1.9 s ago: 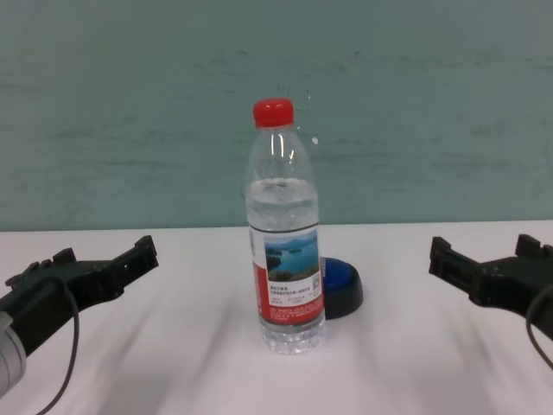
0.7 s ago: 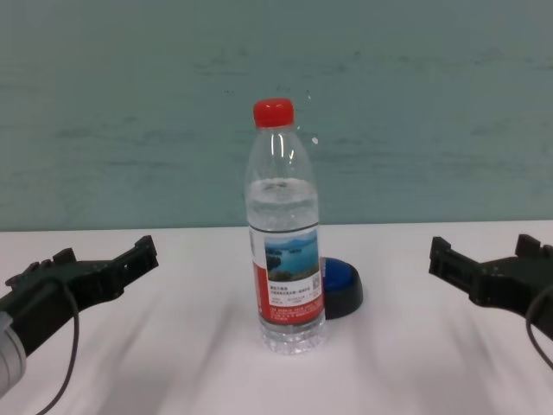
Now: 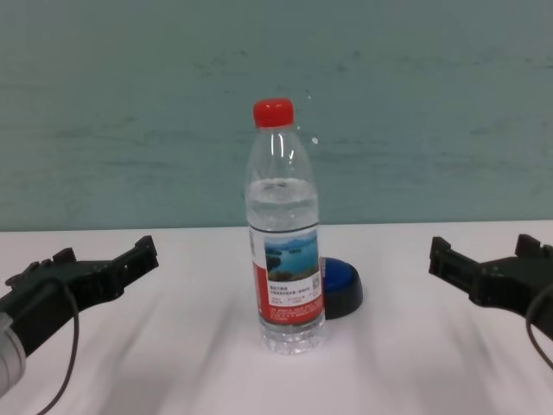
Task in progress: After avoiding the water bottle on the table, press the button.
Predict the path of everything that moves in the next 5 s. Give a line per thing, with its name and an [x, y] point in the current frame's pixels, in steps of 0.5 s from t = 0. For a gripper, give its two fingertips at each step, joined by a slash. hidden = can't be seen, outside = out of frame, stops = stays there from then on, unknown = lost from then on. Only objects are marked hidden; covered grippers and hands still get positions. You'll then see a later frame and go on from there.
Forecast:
left gripper: [150, 250]/[69, 260] [130, 246]/[44, 247] [110, 241]/[19, 234] [140, 257]/[52, 238] [207, 285]/[129, 258] [221, 282]/[146, 258] [232, 276]/[159, 254] [232, 274]/[158, 252] [234, 271]/[162, 245] [202, 271]/[132, 239] [138, 252]/[78, 220]

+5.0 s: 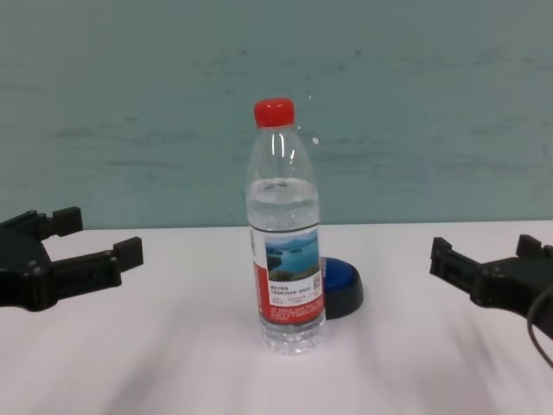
left gripper: [138, 252]/[78, 220] [146, 246]/[93, 215] [171, 217]/[122, 191] [210, 188]/[162, 164] [221, 183]/[174, 158] [233, 178]/[186, 152] [248, 193]/[201, 167] [244, 208]/[198, 181] [241, 222]/[198, 195] [240, 236]/[197, 208] [239, 242]/[197, 215]

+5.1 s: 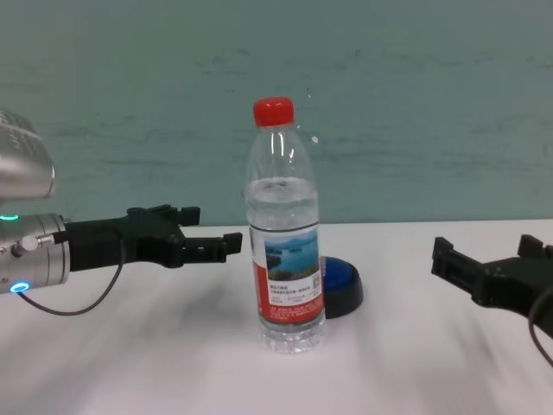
left gripper: [239, 243]/[197, 216] [194, 233]/[140, 208] [149, 224]/[83, 200] [134, 232]/[56, 208] [199, 272]/[116, 241] [225, 308]/[138, 273] [203, 317]/[117, 287] [201, 327]/[118, 297] [204, 329]/[121, 297] stops
right gripper: [439, 250]/[524, 246] [438, 250]/[524, 246] [437, 250]/[523, 246] [438, 250]/[524, 246] [438, 250]/[524, 246] [438, 250]/[524, 246] [438, 250]/[524, 246] [438, 250]/[524, 246] [438, 250]/[524, 246] [438, 250]/[524, 246] [439, 229]/[525, 227]

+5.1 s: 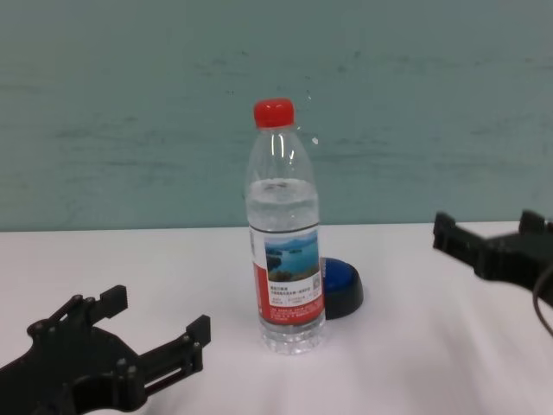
right gripper: [440, 224]/[525, 222] [426, 156]/[511, 155] [384, 163]/[464, 150] [401, 202]/[476, 182] [415, 255]/[487, 226] [425, 274]/[498, 239] [423, 286]/[493, 250] [445, 261]/[506, 228] [451, 249]/[510, 221] [444, 231]/[503, 211] [418, 218]/[474, 198]

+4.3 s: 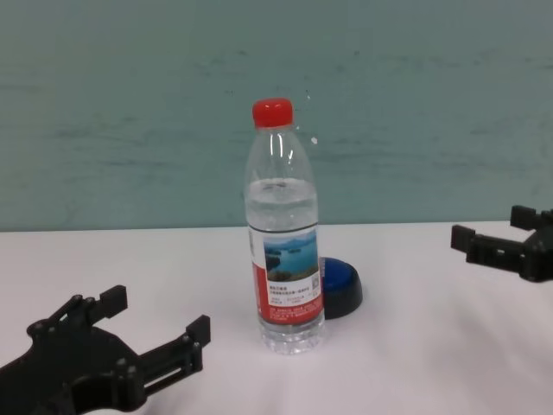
right gripper: [455, 237]/[514, 216] [429, 223]/[486, 203] [403, 210]/[457, 190] [390, 209]/[443, 191] [385, 218]/[438, 200] [381, 227]/[432, 210] [370, 229]/[421, 212] [355, 227]/[406, 210] [342, 225]/[393, 208] [336, 222]/[387, 205] [332, 226]/[383, 209]

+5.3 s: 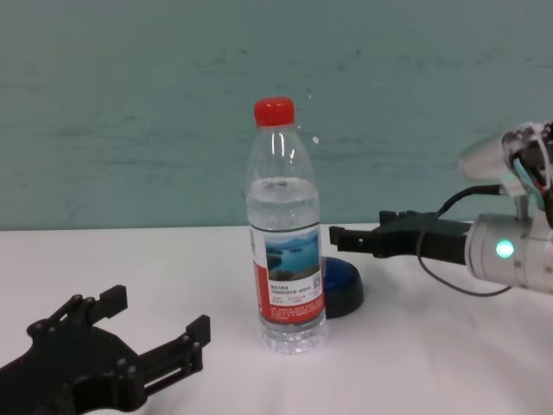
right gripper: [332, 235]/[382, 219] [334, 229]/[385, 213] [336, 222]/[388, 207] [357, 205]/[410, 190] [393, 177]/[448, 162] [449, 157]/[507, 144] [494, 154]/[544, 144] [505, 175]/[551, 168] [485, 207]/[538, 202] [456, 235]/[514, 229] [428, 266]/[489, 259]

